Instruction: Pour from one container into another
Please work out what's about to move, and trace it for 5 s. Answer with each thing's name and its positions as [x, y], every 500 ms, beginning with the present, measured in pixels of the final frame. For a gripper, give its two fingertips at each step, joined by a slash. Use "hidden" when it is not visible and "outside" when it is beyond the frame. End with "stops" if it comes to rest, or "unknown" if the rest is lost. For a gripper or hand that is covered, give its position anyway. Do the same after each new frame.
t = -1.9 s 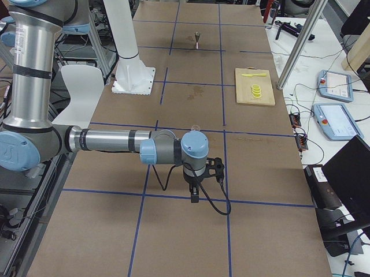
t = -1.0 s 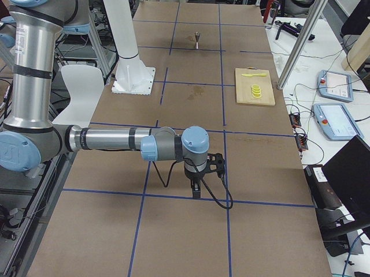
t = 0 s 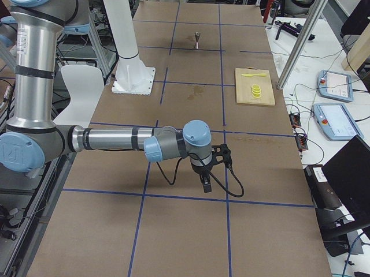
robot's left gripper: outside/[210, 1] outside/[213, 0] outside/[213, 2] outside/[213, 3] [212, 8]/[207, 11] [206, 16]/[202, 19] [201, 21]/[199, 26] [198, 25]/[196, 30] [197, 33]/[194, 38] [196, 35]/[194, 40] [196, 37]/[193, 43]

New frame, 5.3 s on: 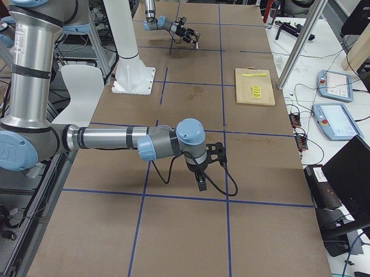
steel jigger: [197, 40] [197, 40] [197, 40] [197, 40] [197, 40] [197, 40] [197, 40] [197, 39] [196, 37] [195, 34] [197, 31]
robot's left gripper: [196, 40]/[193, 45] [196, 41]/[193, 47] [195, 43]/[193, 48] [196, 44]/[194, 47] [196, 43]/[194, 46] [196, 43]/[194, 46] [196, 43]/[195, 46] [196, 43]/[195, 44] [196, 40]/[195, 41] [194, 37]/[193, 38] [197, 35]/[195, 36]

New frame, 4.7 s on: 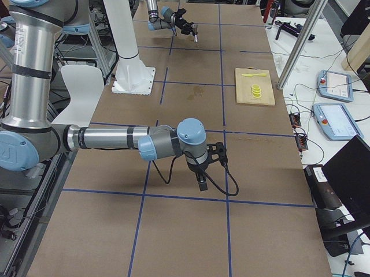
steel jigger: [195, 33] [199, 30] [202, 37] [205, 46] [206, 53] [204, 57] [202, 62] stops
robot's left gripper: [195, 37]/[193, 38] [199, 34]/[196, 35] [204, 41]/[202, 42] [209, 50]/[206, 51] [204, 61]/[201, 61] [202, 67]/[199, 67] stops
robot's right gripper: [199, 168]/[203, 187] [199, 168]/[203, 187] [199, 168]/[203, 187] [199, 168]/[203, 188] [199, 168]/[203, 187] [199, 168]/[203, 187] [202, 162]/[205, 181] [204, 135]/[205, 153] [204, 119]/[203, 134] [204, 113]/[202, 126] [201, 112]/[199, 124]

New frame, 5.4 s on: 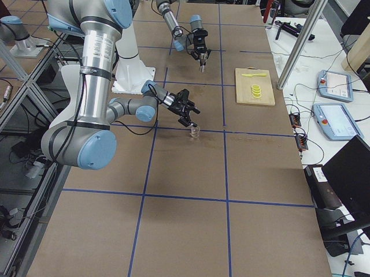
small clear glass cup: [195, 132] [195, 132] [195, 132] [195, 132] [195, 132] [195, 132] [195, 132] [196, 132] [197, 126] [199, 120] [201, 113]
robot's right gripper: [199, 114]/[196, 126] [197, 117]/[195, 129] [197, 119]/[194, 131] [197, 123]/[194, 135] [197, 126]/[194, 137] [197, 127]/[194, 138] [198, 131]/[196, 137] [198, 131]/[197, 137] [198, 123]/[197, 130] [200, 115]/[200, 121] [203, 111]/[204, 116]

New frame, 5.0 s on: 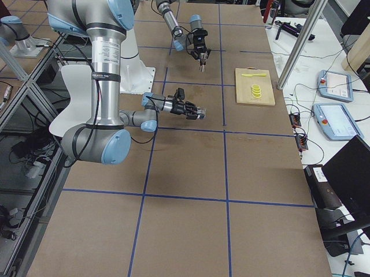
small clear glass cup: [201, 114] [206, 97] [210, 81] [214, 64] [212, 62] [209, 60] [208, 59] [208, 57] stops
robot's right gripper: [203, 111]/[204, 116] [212, 93]/[214, 97] [215, 73]/[217, 76] [215, 64]/[217, 66] [214, 64]/[216, 65] [210, 63]/[212, 63] [208, 62]/[210, 61] [208, 60]/[210, 58] stops

